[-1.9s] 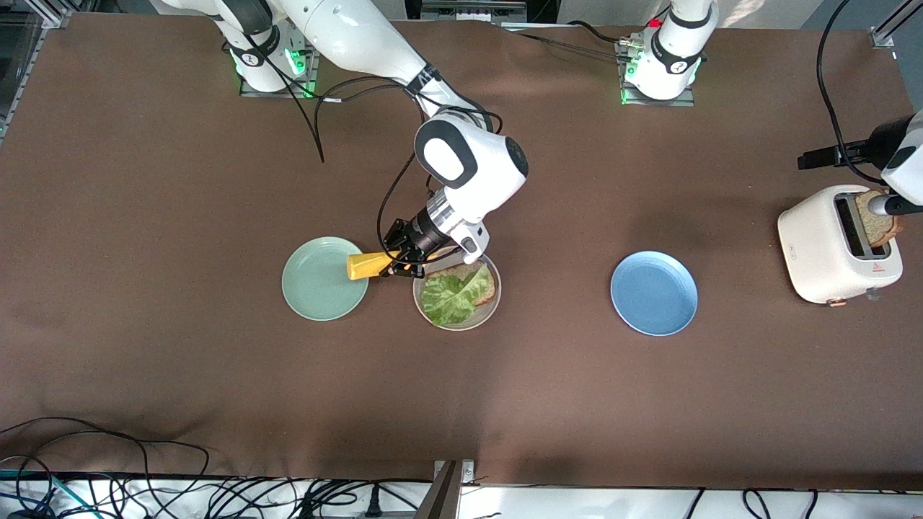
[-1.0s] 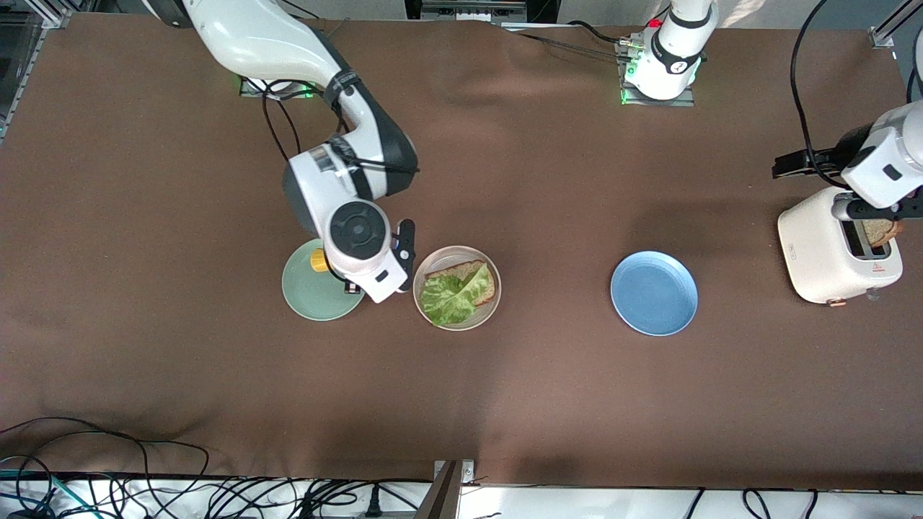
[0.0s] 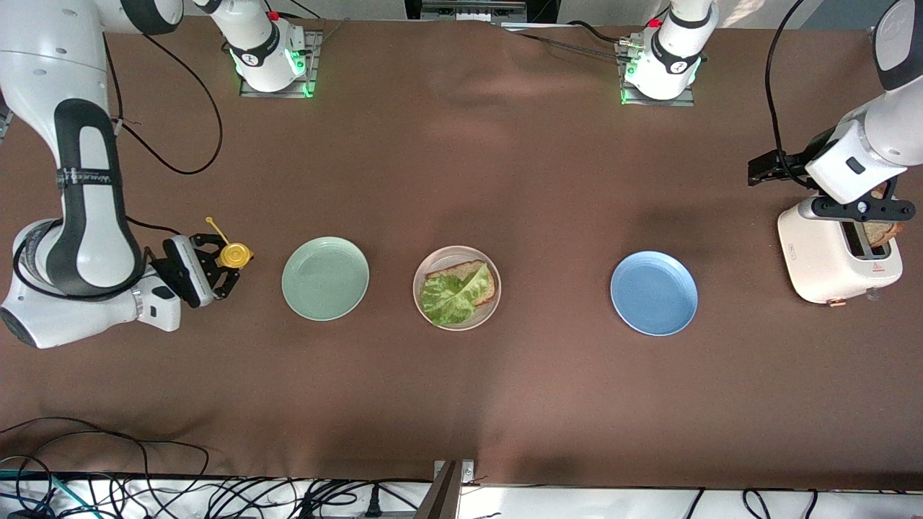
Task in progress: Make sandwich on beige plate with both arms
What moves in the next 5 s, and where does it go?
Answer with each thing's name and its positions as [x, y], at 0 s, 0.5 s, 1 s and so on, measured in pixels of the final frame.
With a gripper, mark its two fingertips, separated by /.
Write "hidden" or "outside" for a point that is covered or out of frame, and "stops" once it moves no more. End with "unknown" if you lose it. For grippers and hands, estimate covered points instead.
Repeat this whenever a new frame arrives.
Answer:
yellow mustard bottle: [234, 255] [234, 254] [237, 261] [240, 267] [243, 272] stops
robot's left gripper: [751, 180]/[806, 183] [756, 180]/[810, 182] [764, 181]/[818, 182] [768, 181]/[822, 182] [768, 181]/[822, 182] [788, 183]/[844, 181] [819, 182]/[873, 179] [798, 183]/[853, 183] [817, 182]/[871, 179] [839, 185]/[891, 178] [878, 190]/outside
robot's right gripper: [249, 256]/[247, 251] [253, 254]/[251, 250] [261, 259]/[259, 255] [266, 273]/[260, 260] [246, 288]/[233, 254] [211, 292]/[200, 256] [167, 289]/[162, 246] [142, 280]/[148, 235] [115, 258]/[143, 218] [89, 235]/[139, 216] [71, 203]/[126, 205]

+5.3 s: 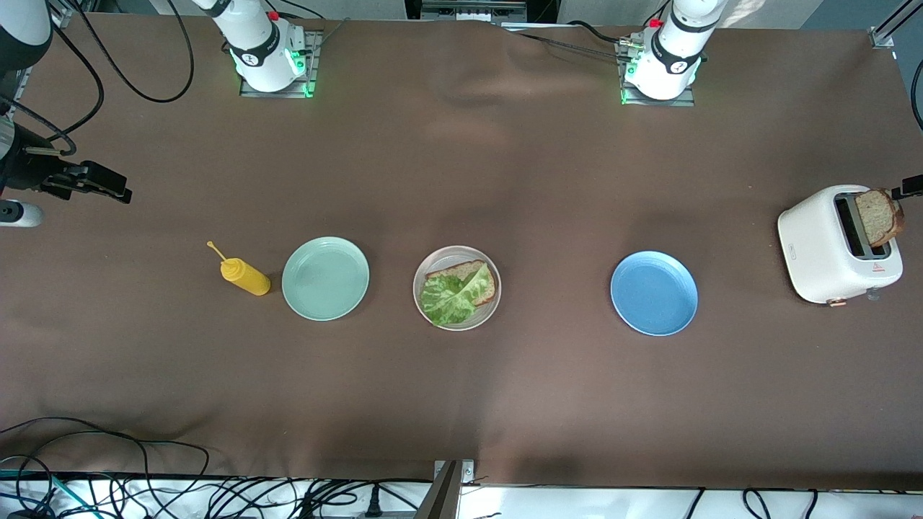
slice of toasted bread: [875, 218] [875, 218] [879, 217] [881, 213] [831, 217] [728, 233] [625, 249] [543, 261] [497, 267] [475, 278] [463, 280]
robot's left gripper: [895, 195]/outside [879, 204]/[922, 209] [875, 214]/[891, 216] [883, 208]/[889, 209] [845, 210]/[849, 210] [731, 222]/[735, 223] [645, 247]/[649, 247] [538, 254]/[542, 254] [503, 260]/[507, 260] [482, 271]/[485, 271] [468, 275]/[471, 275]
robot's right gripper: [71, 194]/[126, 198] [79, 186]/[134, 190] [45, 179]/[103, 186] [29, 173]/[88, 180] [14, 169]/[73, 179] stops

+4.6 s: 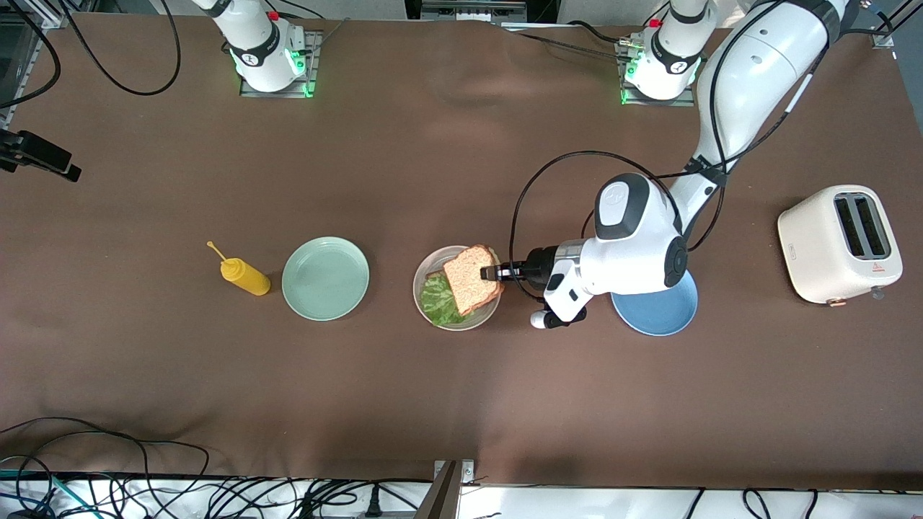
slice of toasted bread: [472, 280] [460, 280] [452, 283] [453, 290] [458, 294] [469, 298] stops
robot's left gripper: [480, 272]/[484, 272] [466, 274]/[469, 274] [458, 277]/[461, 277] [459, 284]/[464, 283] [460, 289]/[475, 286] [486, 307]/[502, 301] [493, 305]/[509, 297] [555, 291]/[576, 283] [636, 272]/[674, 264] [683, 253]/[729, 250] [719, 243]/[767, 243]

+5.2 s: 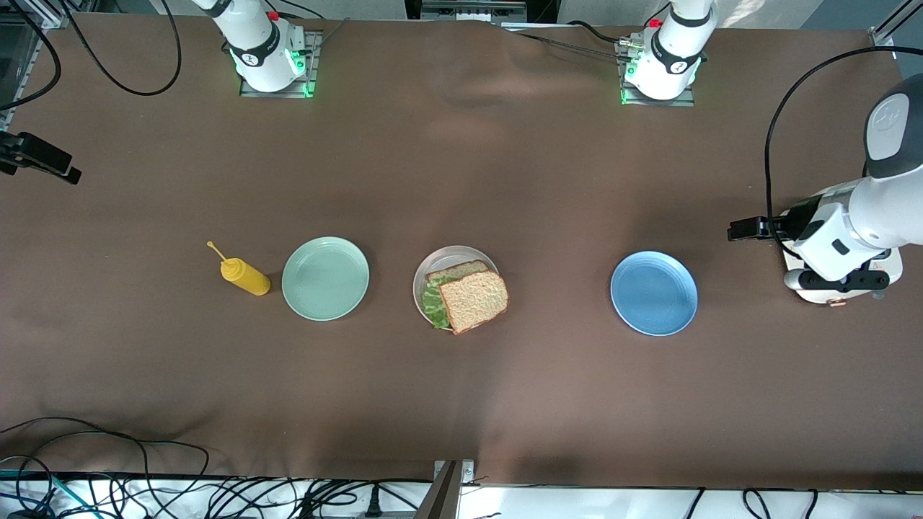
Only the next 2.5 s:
robot's left gripper: [730, 234]/[779, 235] [764, 220]/[816, 222] [763, 185]/[819, 187] [762, 176]/[817, 178] [755, 176]/[810, 179] [755, 177]/[810, 180]

